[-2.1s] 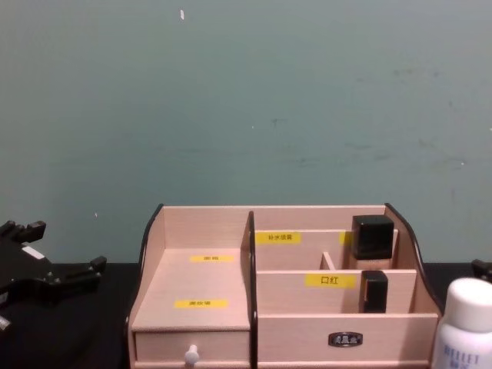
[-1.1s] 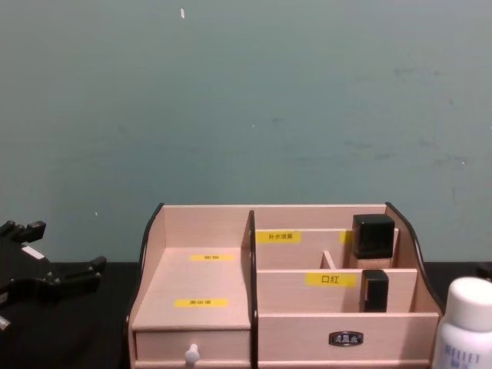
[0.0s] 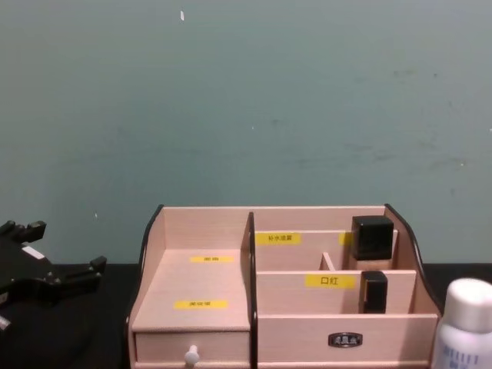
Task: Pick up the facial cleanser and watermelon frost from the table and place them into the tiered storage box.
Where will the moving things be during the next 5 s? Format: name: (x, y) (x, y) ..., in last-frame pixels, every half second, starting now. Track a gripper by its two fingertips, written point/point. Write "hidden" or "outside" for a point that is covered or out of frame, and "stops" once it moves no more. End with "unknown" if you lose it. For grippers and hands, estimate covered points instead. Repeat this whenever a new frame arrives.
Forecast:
white spray bottle: (464, 338) (464, 338) (464, 338) (464, 338) (464, 338) (464, 338) (464, 338) (464, 338) (461, 333) (419, 289) (357, 214)
right gripper: outside outside outside outside outside outside (440, 367)/(487, 343) (441, 367)/(486, 343) (437, 361)/(482, 338) (397, 292)/(444, 270) (334, 211)/(380, 190)

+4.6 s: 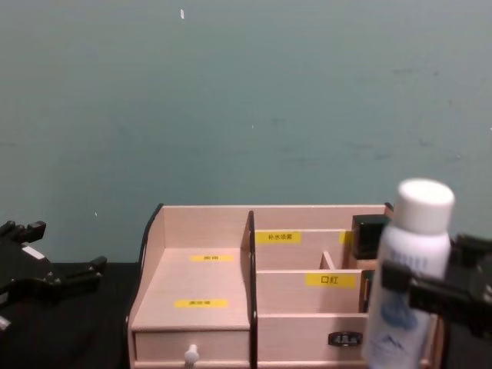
white spray bottle: (408, 278) (344, 198) (321, 179) (312, 190) (301, 197) (298, 215) (297, 226) (298, 232) (302, 243) (298, 243) (298, 243)
right gripper: (387, 275)/(435, 253) (321, 194)/(367, 175) (300, 175)/(341, 159) (292, 184)/(330, 170) (280, 191)/(317, 176) (277, 210)/(313, 194) (275, 221)/(312, 205) (276, 228)/(312, 210) (274, 220)/(325, 195) (278, 192)/(328, 162) (312, 214)/(367, 175)

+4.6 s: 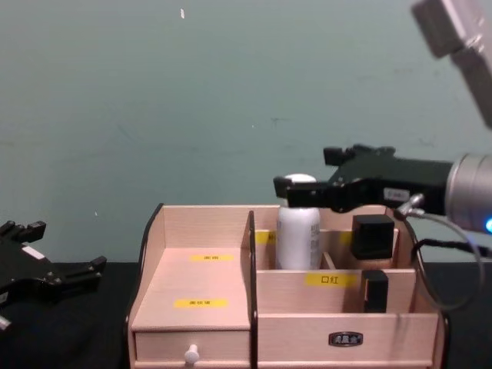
right gripper: (278, 187)/(328, 156) (321, 220)/(376, 180) (388, 276)/(440, 228) (422, 345)/(470, 316) (362, 367)/(421, 367) (329, 367)/(391, 367) (317, 367)/(381, 367) (304, 367)/(369, 367) outside outside (311, 367)/(361, 367)

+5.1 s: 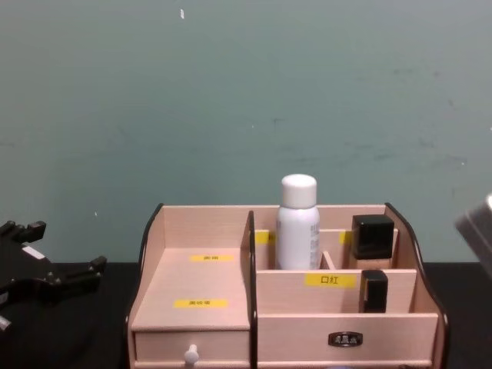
clear jar with blue lid: (338, 367) (300, 346) (230, 282) (220, 273) (211, 264) (206, 266) (203, 269) stops
right gripper: (311, 367)/(361, 367) (278, 353)/(327, 309) (203, 281)/(254, 243) (195, 270)/(243, 238) (187, 260)/(232, 233) (183, 259)/(231, 231) (178, 261)/(235, 228) (178, 234)/(240, 198) (272, 167)/(340, 133) (385, 168)/(447, 134) (452, 214)/(490, 178)

